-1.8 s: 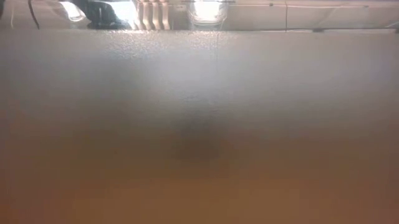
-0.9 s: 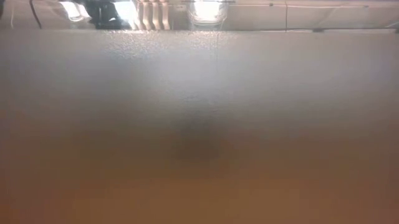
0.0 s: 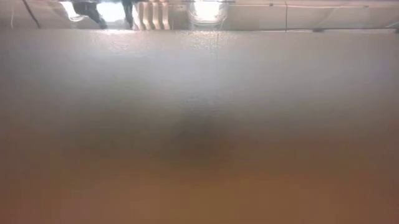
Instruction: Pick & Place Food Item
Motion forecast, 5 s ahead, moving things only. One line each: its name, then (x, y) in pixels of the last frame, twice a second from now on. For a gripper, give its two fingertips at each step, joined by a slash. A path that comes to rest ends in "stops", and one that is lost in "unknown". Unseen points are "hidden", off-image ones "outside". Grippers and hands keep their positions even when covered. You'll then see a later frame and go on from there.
black robot gripper: (105, 29)/(132, 27) (101, 43)/(131, 40) (94, 62)/(128, 59) (89, 73)/(123, 70) (85, 80)/(118, 77) (80, 81)/(112, 78) (76, 79)/(106, 76) (73, 76)/(102, 73) (75, 75)/(98, 73) (78, 67)/(95, 67) (72, 62)/(88, 62)

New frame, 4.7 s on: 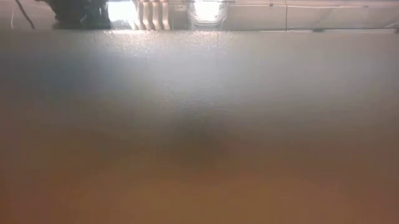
black robot gripper: (78, 62)/(94, 62) (69, 62)/(84, 62) (28, 59)/(44, 59) (30, 55)/(46, 55) (32, 50)/(48, 50) (34, 47)/(50, 47) outside outside outside outside outside

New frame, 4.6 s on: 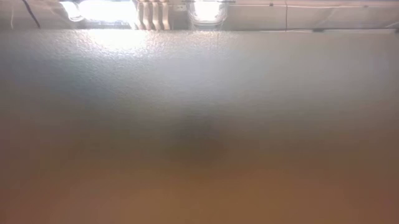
black robot gripper: outside outside (74, 35)/(106, 30) (80, 42)/(112, 38) (90, 54)/(121, 52) (95, 64)/(124, 62) (98, 68)/(121, 67) (101, 68)/(118, 67) (100, 60)/(113, 59) (95, 46)/(107, 45) (95, 34)/(106, 34)

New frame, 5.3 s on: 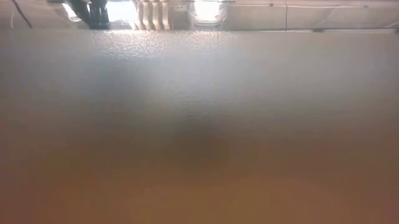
black robot gripper: (95, 33)/(105, 33) (89, 34)/(100, 34) (80, 40)/(92, 40) (70, 51)/(84, 51) (72, 62)/(86, 62) (81, 65)/(95, 65) (81, 63)/(95, 63) (80, 61)/(94, 61) (78, 59)/(91, 59) (77, 59)/(91, 59) (75, 55)/(92, 54)

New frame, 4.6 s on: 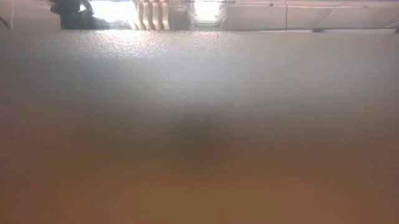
black robot gripper: (77, 59)/(90, 59) (74, 54)/(92, 53) (72, 49)/(94, 46) (70, 44)/(95, 40) (88, 36)/(116, 33) (88, 36)/(120, 27) (84, 43)/(117, 32) (92, 59)/(123, 54) (97, 78)/(129, 75) (102, 84)/(134, 81) (106, 84)/(137, 81)

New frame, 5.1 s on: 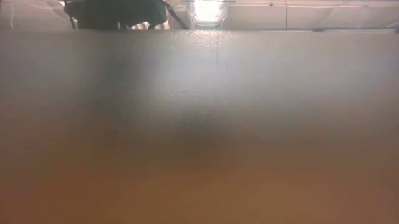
black robot gripper: (106, 84)/(137, 81) (103, 69)/(134, 69) outside outside outside outside outside outside outside outside outside

